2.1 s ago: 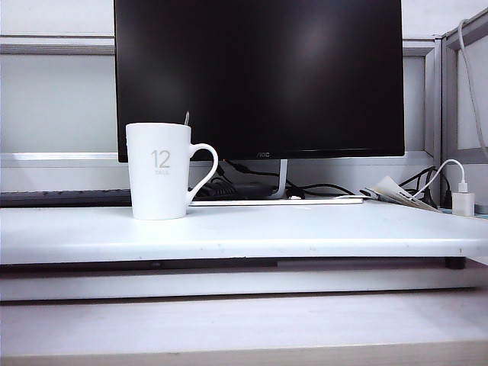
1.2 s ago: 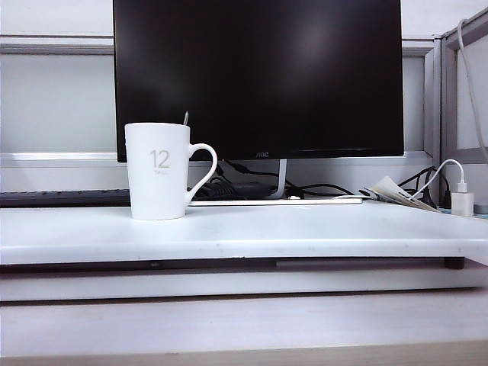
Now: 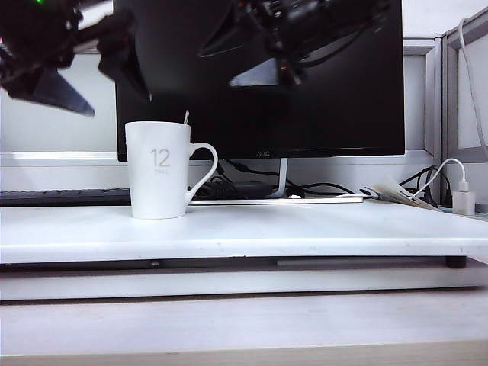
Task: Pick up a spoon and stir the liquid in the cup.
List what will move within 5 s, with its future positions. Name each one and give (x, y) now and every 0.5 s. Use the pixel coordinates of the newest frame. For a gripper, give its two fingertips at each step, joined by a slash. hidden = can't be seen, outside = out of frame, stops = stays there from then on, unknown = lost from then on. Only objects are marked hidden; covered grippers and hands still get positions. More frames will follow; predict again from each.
metal spoon: (171, 163) (171, 163) (171, 163) (167, 162) (160, 136) (162, 136) (166, 152) (171, 162) (161, 161) (155, 152) (146, 126)
white mug: (163, 169) (163, 169) (163, 169) (163, 169) (163, 169) (162, 169) (163, 169) (162, 169) (154, 169) stops
robot's left gripper: (98, 117)/(155, 104) (100, 108)/(156, 94) (98, 116)/(154, 102) (93, 125)/(150, 112) (100, 109)/(155, 95) (100, 109)/(156, 95) (97, 115)/(152, 106) (73, 97)/(128, 88) (49, 106)/(104, 97) (51, 103)/(103, 89) (51, 103)/(104, 90)
robot's right gripper: (191, 51)/(221, 82) (159, 92)/(189, 119) (161, 114)/(179, 128) (173, 118)/(175, 119) (166, 75)/(167, 76) (174, 74)/(176, 75) (142, 95)/(144, 96) (173, 111)/(174, 111) (149, 90)/(150, 91) (165, 93)/(167, 93) (144, 73)/(146, 73)

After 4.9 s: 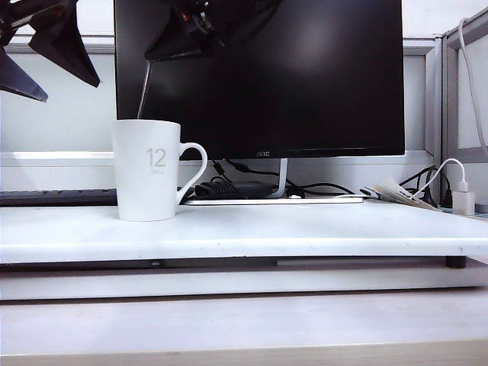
metal spoon: (140, 116) (168, 158) (144, 124) (153, 123) (150, 123) (165, 133) (140, 125) (159, 128) (163, 136) (162, 144) (168, 142)
robot's right gripper: (139, 57)/(141, 57) (175, 108)/(176, 108) (142, 62)/(143, 63) (165, 87)/(166, 86) (135, 66)/(137, 66) (161, 81)/(163, 80) (135, 78)/(137, 78) (145, 71)/(147, 71) (151, 85)/(152, 85) (135, 83)/(136, 83) (156, 85)/(157, 85)

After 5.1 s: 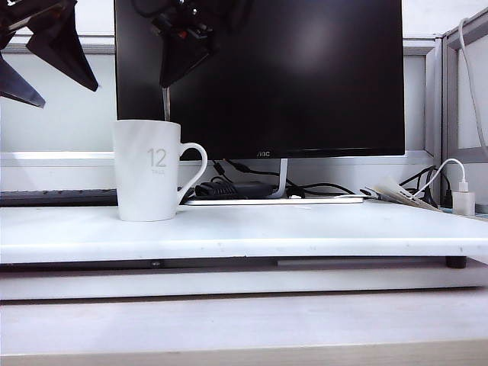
metal spoon: (169, 141) (157, 148) (145, 154) stops
robot's left gripper: (49, 109)/(102, 94) (49, 110)/(102, 95) outside outside outside outside outside outside outside outside outside
robot's right gripper: (155, 85)/(157, 85) (142, 87)/(168, 81) outside outside outside outside/(481, 23) (431, 120)/(483, 139) (477, 171)/(486, 172) (477, 180)/outside outside outside

